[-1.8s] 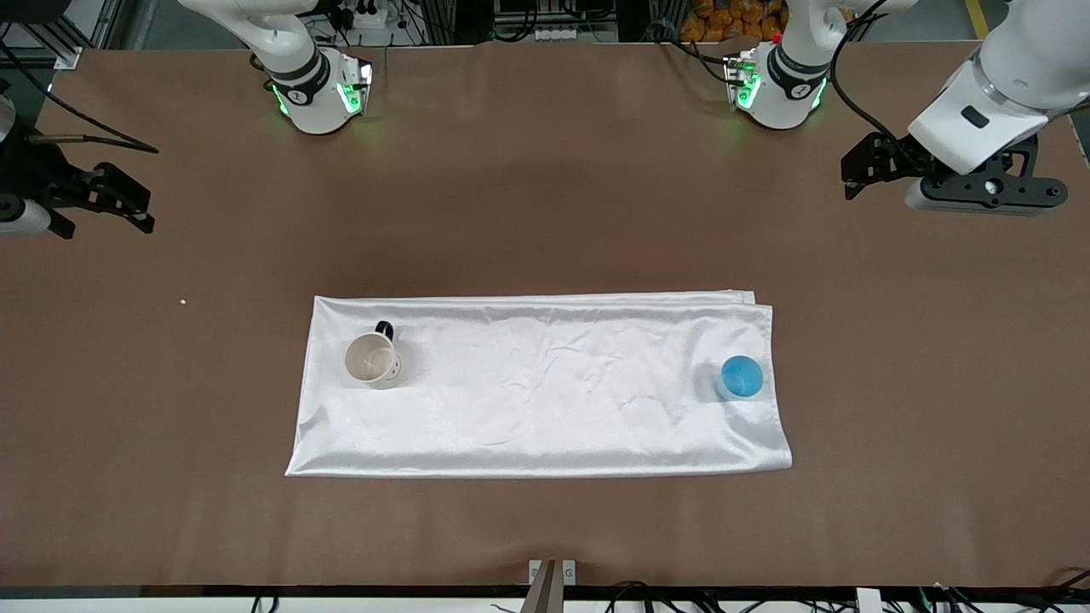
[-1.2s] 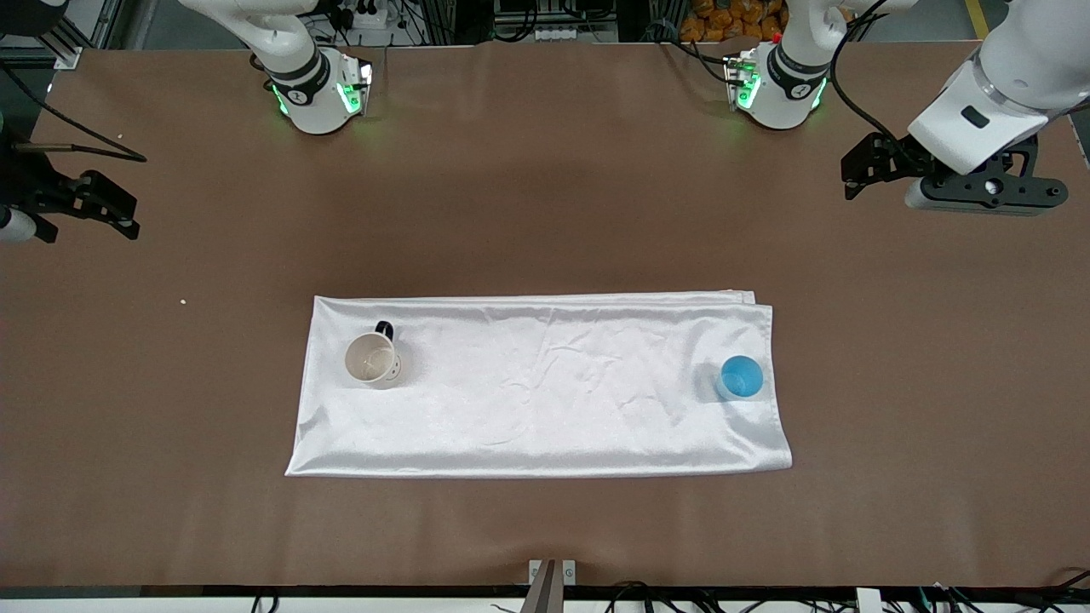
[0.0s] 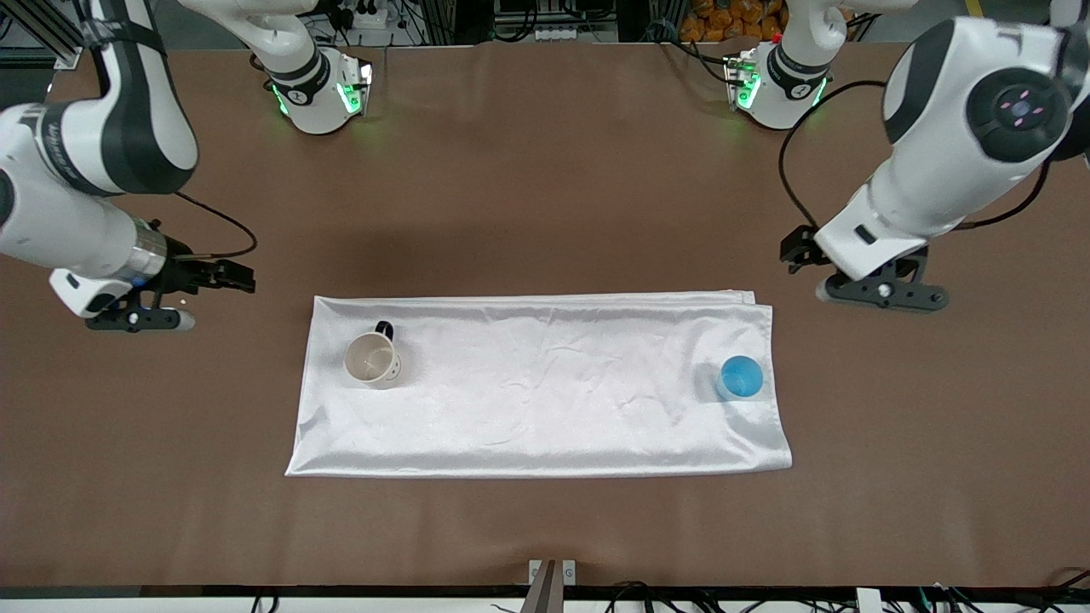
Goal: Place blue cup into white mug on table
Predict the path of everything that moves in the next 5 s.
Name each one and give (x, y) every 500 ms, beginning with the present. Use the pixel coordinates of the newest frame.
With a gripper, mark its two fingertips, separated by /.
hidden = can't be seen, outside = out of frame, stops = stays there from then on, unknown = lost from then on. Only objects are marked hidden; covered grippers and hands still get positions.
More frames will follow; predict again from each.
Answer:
white mug with black handle: (373, 358) (373, 358) (373, 358) (372, 361) (368, 370) (364, 380) (370, 366) (387, 335) (443, 294) (500, 253) (515, 228)
blue cup: (739, 378) (739, 378) (739, 378) (739, 378) (739, 378) (739, 378) (741, 380) (744, 383) (776, 351) (808, 320) (826, 257)
robot's left gripper: (792, 270)/(858, 278) (741, 311)/(799, 323) (711, 339)/(763, 351) (699, 356)/(748, 370) (690, 365)/(737, 380) (691, 366)/(736, 380) (712, 375)/(723, 379) (722, 380)/(724, 380) (741, 371)/(743, 371) (769, 319)/(771, 320) (804, 231)/(807, 231)
robot's right gripper: (199, 288)/(251, 287) (279, 320)/(326, 320) (345, 326)/(388, 327) (355, 342)/(397, 343) (367, 354)/(391, 355) (375, 358)/(377, 358) (377, 339)/(379, 339) (394, 308)/(397, 308) (463, 278)/(466, 278) (515, 227)/(517, 227) (518, 208)/(521, 209)

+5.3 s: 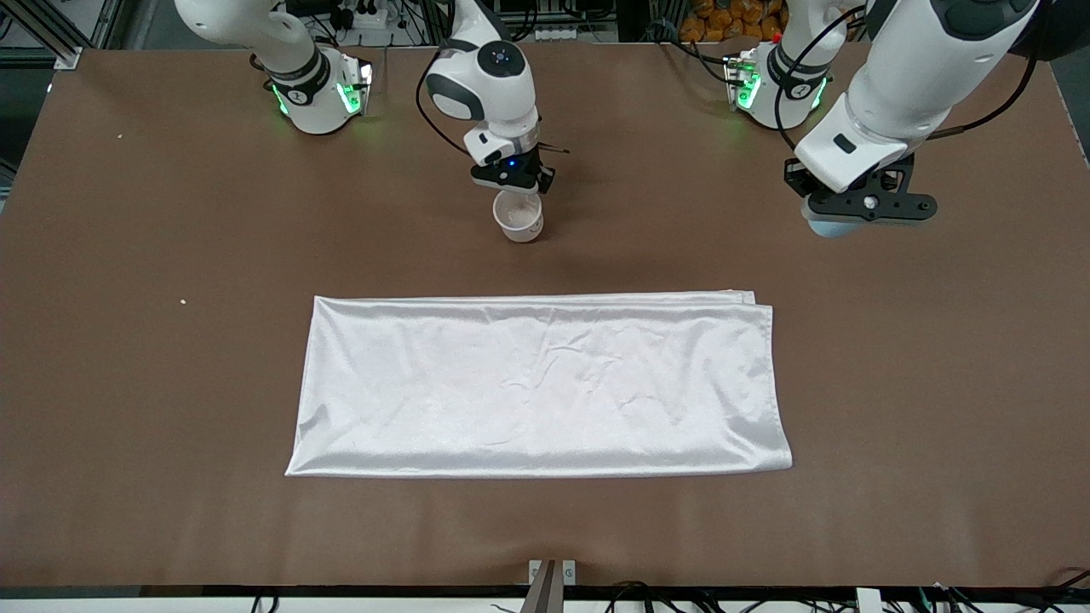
blue cup: (835, 215) (829, 215) (821, 211) (780, 200) (703, 189) (627, 177) (567, 174) (537, 183) (523, 185) (514, 189) (513, 192)
robot's left gripper: (814, 206)/(817, 206) (809, 205)/(812, 205) (802, 203)/(804, 203) (754, 184)/(756, 185) (682, 160)/(685, 161) (583, 152)/(585, 153) (543, 165)/(545, 166) (516, 171)/(518, 172) (506, 176)/(508, 177) (497, 179)/(498, 179) (495, 183)/(497, 184)
robot's right gripper: (526, 195)/(528, 195) (519, 191)/(532, 195) (511, 182)/(549, 195) (495, 175)/(537, 190) (426, 243)/(471, 254) (322, 287)/(370, 295) (273, 297)/(324, 301) (235, 299)/(287, 301) (226, 284)/(279, 286) (184, 259)/(242, 260) (131, 239)/(194, 238)

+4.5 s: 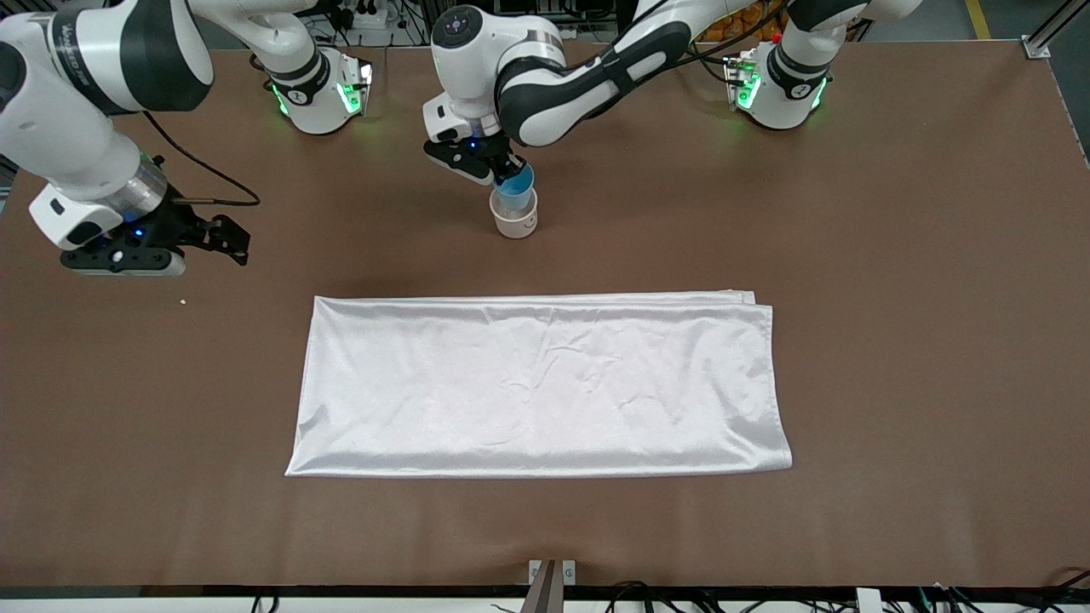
robot's left gripper: (497, 179)/(498, 179) (495, 183)/(497, 184) (491, 184)/(499, 188) (473, 179)/(510, 195) (491, 157)/(536, 170) (561, 144)/(617, 150) (682, 158)/(748, 154) (778, 191)/(846, 181) (840, 223)/(909, 211) (837, 232)/(906, 222) (833, 229)/(903, 225)
robot's right gripper: (184, 259)/(242, 260) (131, 239)/(194, 238) (85, 249)/(152, 248) (78, 271)/(146, 269) (88, 260)/(155, 258) (80, 249)/(148, 250) (87, 248)/(154, 250) (91, 240)/(158, 243) stops

